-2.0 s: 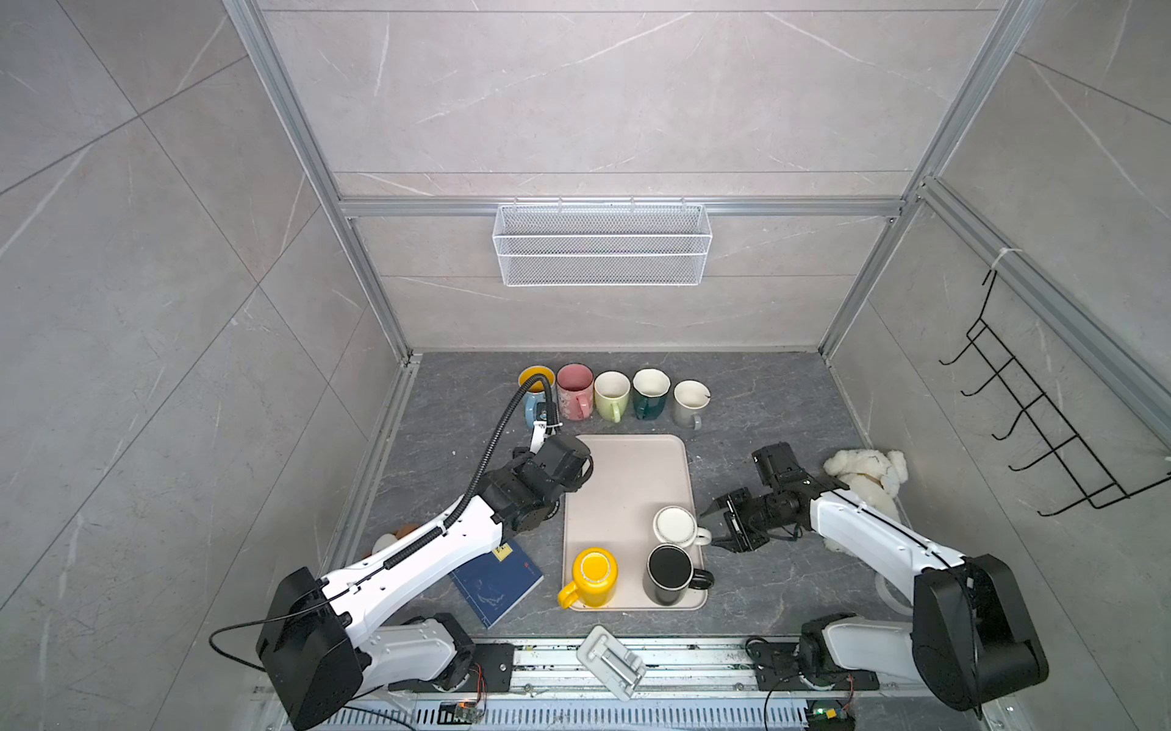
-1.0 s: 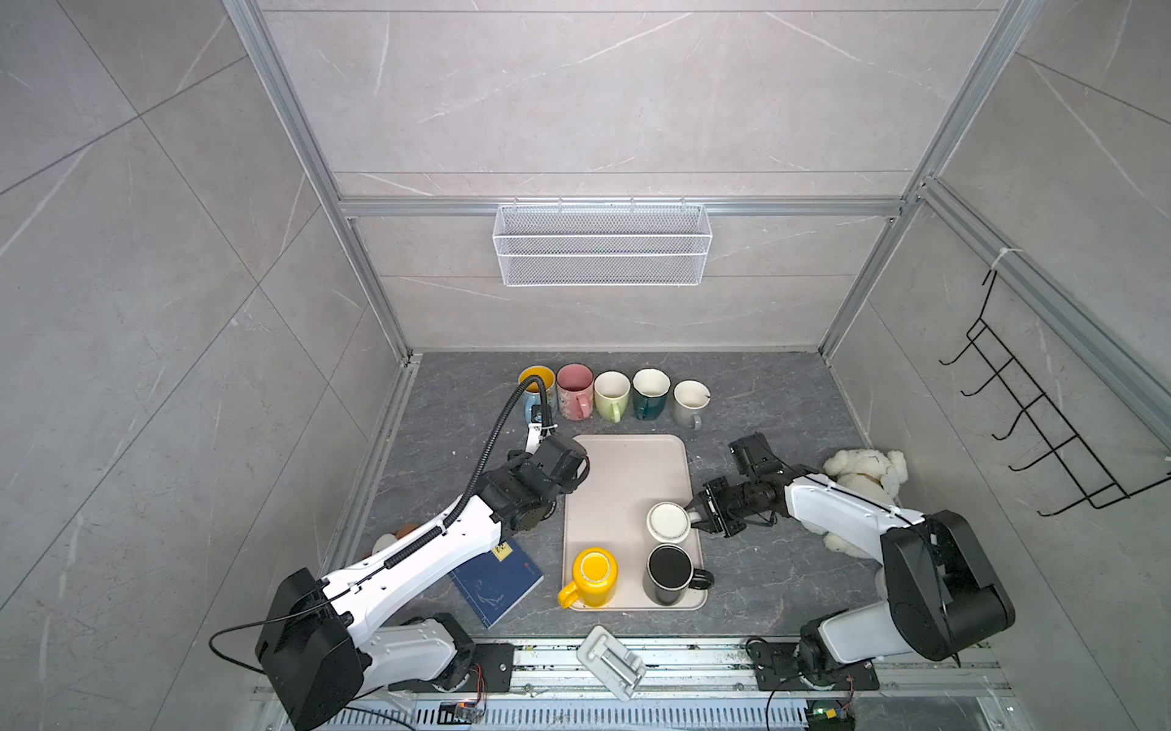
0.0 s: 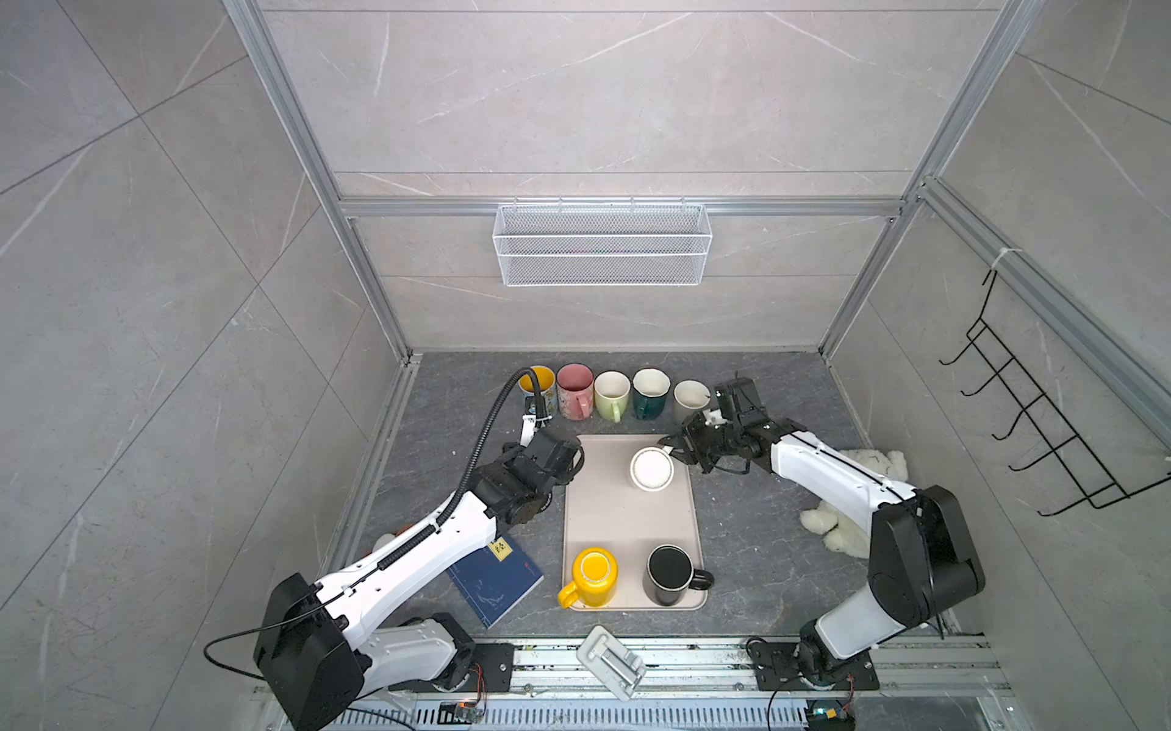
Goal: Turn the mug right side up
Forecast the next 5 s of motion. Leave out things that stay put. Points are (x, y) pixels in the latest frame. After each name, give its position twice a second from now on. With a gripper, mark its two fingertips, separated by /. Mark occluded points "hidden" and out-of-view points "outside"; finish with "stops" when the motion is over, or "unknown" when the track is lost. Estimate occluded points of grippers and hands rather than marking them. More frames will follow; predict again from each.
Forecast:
white mug with red interior: (651, 470) (648, 447) (645, 425) (642, 407) (641, 402) (639, 399) stops
robot's left gripper: (522, 448)/(559, 446) (546, 417)/(584, 416) (568, 412)/(605, 413) (563, 410)/(600, 413) (548, 389)/(586, 389) (599, 394)/(633, 400) (596, 407)/(629, 412) (593, 410)/(620, 410) (603, 411)/(620, 410) stops
robot's right gripper: (660, 443)/(663, 449) (628, 443)/(633, 444) (616, 441)/(622, 436) (623, 416)/(629, 412) (617, 418)/(623, 413) (611, 417)/(616, 413) (610, 414)/(615, 410) (608, 415)/(613, 411) stops

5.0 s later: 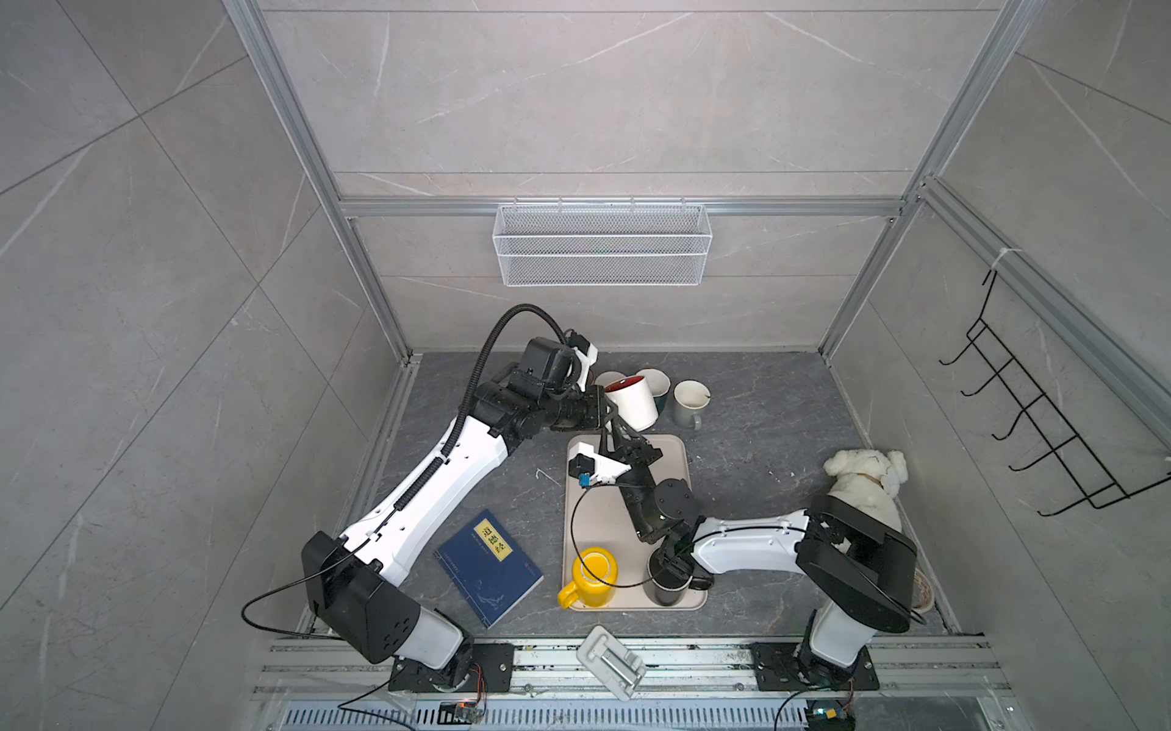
white mug with red interior: (631, 404) (626, 406) (624, 408) (589, 414) (562, 428) (545, 442) stops
robot's left gripper: (608, 411)/(615, 410) (603, 411)/(610, 410) (601, 413)/(608, 412) (572, 414)/(579, 413) (547, 437)/(555, 436) (530, 454)/(538, 453) (534, 449)/(541, 448) (537, 450)/(544, 450) (536, 452)/(543, 452) stops
robot's right gripper: (605, 420)/(614, 413) (600, 428)/(612, 417) (602, 430)/(614, 419) (625, 426)/(644, 413) (638, 437)/(660, 422) (645, 440)/(668, 425) (651, 437)/(676, 423) stops

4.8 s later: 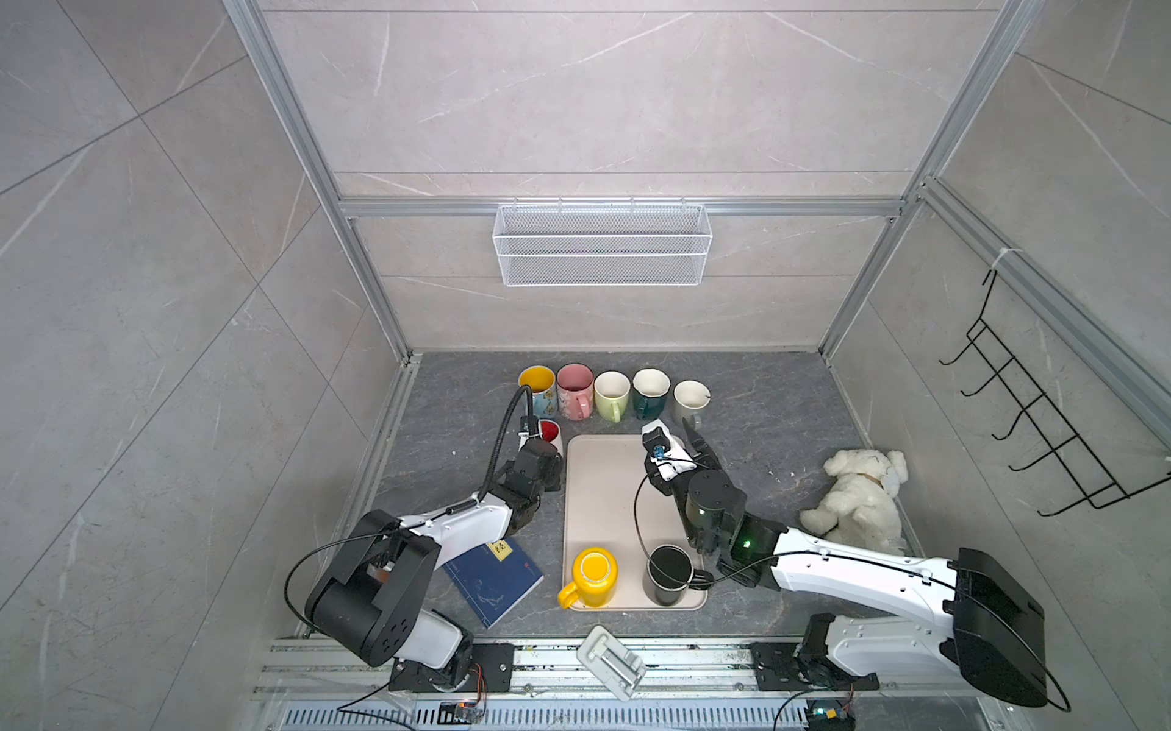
robot's left gripper: (537, 459)/(544, 459) (535, 473)/(546, 473) (527, 475)/(552, 474) (540, 476)/(568, 477) (536, 515)/(554, 496) (567, 569)/(577, 547) (568, 600)/(581, 578) (563, 600)/(576, 578) (563, 594)/(575, 572) stops
robot's right gripper: (655, 434)/(683, 420) (655, 434)/(684, 420) (655, 434)/(684, 419) (656, 437)/(686, 422) (654, 432)/(687, 419) (655, 437)/(689, 423) (661, 438)/(696, 425) (664, 437)/(701, 425) (669, 435)/(706, 424) (673, 435)/(711, 425) (683, 435)/(723, 426)

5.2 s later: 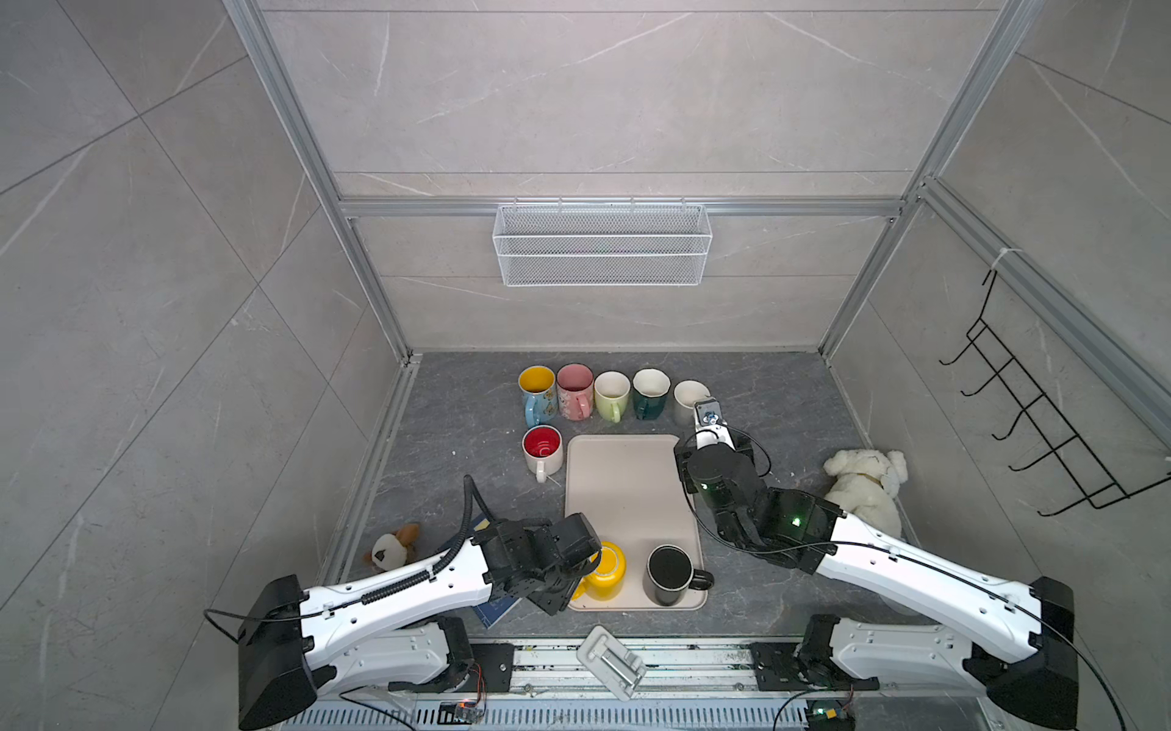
yellow mug: (602, 570) (602, 570) (604, 570) (604, 570) (604, 570) (608, 568) (609, 567) (615, 564) (621, 562) stops
robot's left gripper: (567, 589)/(579, 568) (562, 588)/(573, 566) (561, 583)/(571, 562) (552, 583)/(562, 562) (557, 590)/(568, 570) (572, 585)/(582, 565) (569, 580)/(577, 561) (575, 573)/(582, 554) (581, 574)/(588, 555) (587, 574)/(594, 555) (595, 566)/(601, 547)

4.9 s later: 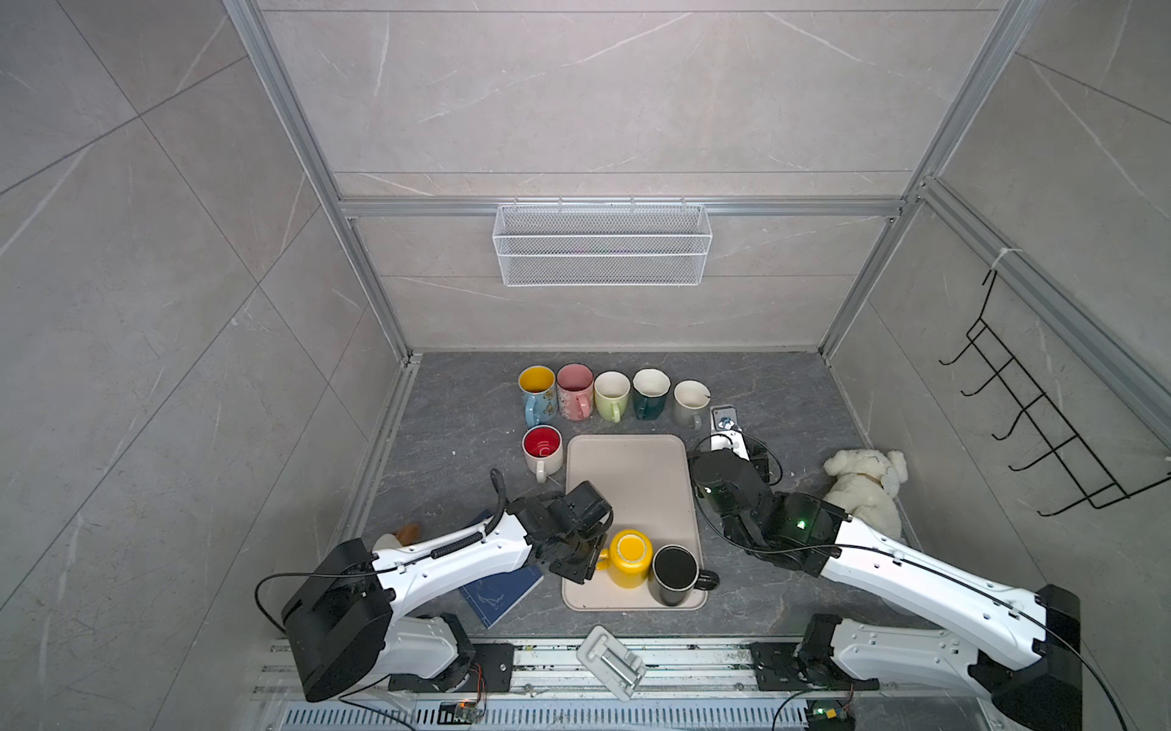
yellow mug: (628, 559) (629, 567) (627, 567) (622, 544) (622, 499) (623, 454) (637, 413) (652, 398) stops
robot's left gripper: (593, 567)/(600, 548) (599, 565)/(606, 546) (610, 554)/(613, 546) (576, 535)/(578, 528) (573, 487)/(577, 481) (621, 444)/(629, 445) (658, 416)/(665, 420) (683, 401)/(690, 404) (691, 407)/(696, 410) stops
robot's right gripper: (699, 441)/(742, 436) (700, 444)/(742, 439) (700, 444)/(742, 439) (695, 447)/(736, 441) (683, 443)/(724, 436) (673, 435)/(709, 425) (682, 409)/(719, 399) (689, 398)/(726, 391) (700, 380)/(735, 373) (682, 398)/(709, 391) (686, 401)/(706, 397)

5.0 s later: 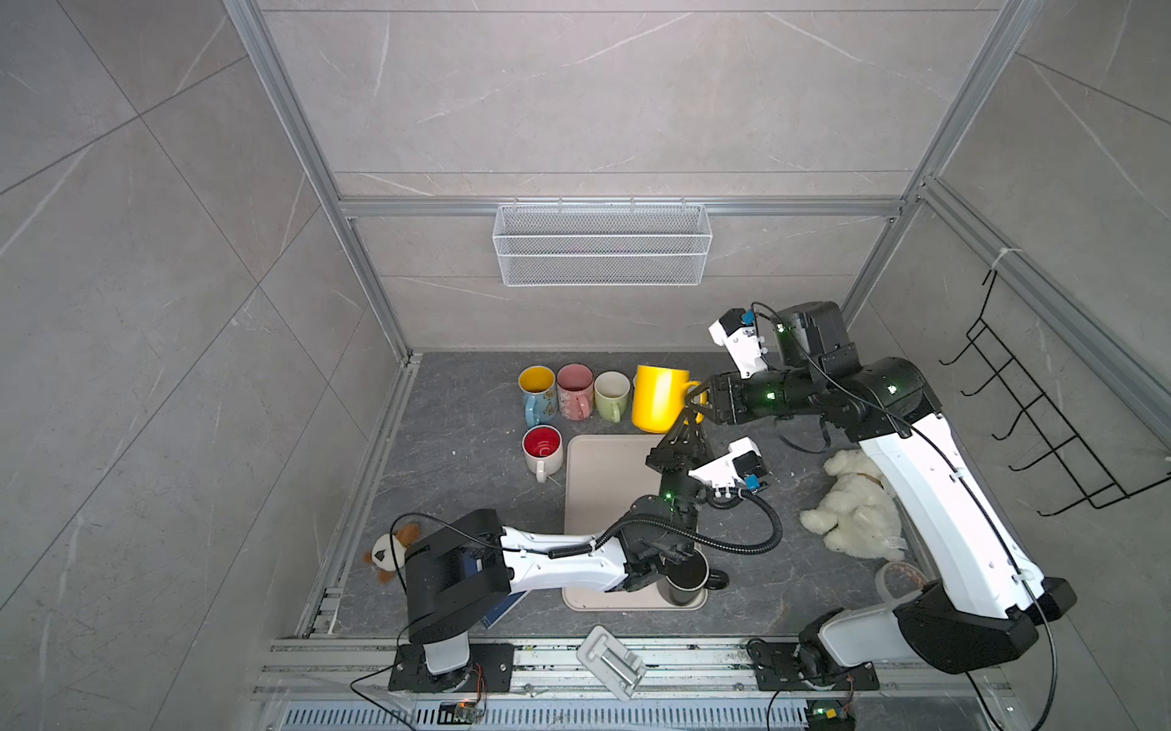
yellow mug: (661, 400) (661, 400) (661, 402) (663, 402) (674, 390) (697, 380) (714, 393) (721, 415) (728, 437) stops
robot's left gripper: (693, 410)/(697, 414) (693, 410)/(697, 414) (693, 413)/(697, 417) (689, 415)/(694, 420) (688, 414)/(699, 423) (668, 401)/(688, 411) (486, 372)/(518, 367) (495, 405)/(521, 394) (513, 432)/(531, 417) (502, 434)/(521, 420) (500, 435)/(520, 421)
robot's right gripper: (686, 401)/(706, 396) (686, 395)/(705, 393) (686, 395)/(691, 395) (686, 401)/(691, 400) (691, 395)/(695, 395) (722, 379)/(727, 380) (745, 405)/(752, 406) (751, 426)/(758, 427) (738, 437)/(745, 437) (728, 434)/(734, 434) (729, 443)/(735, 444)

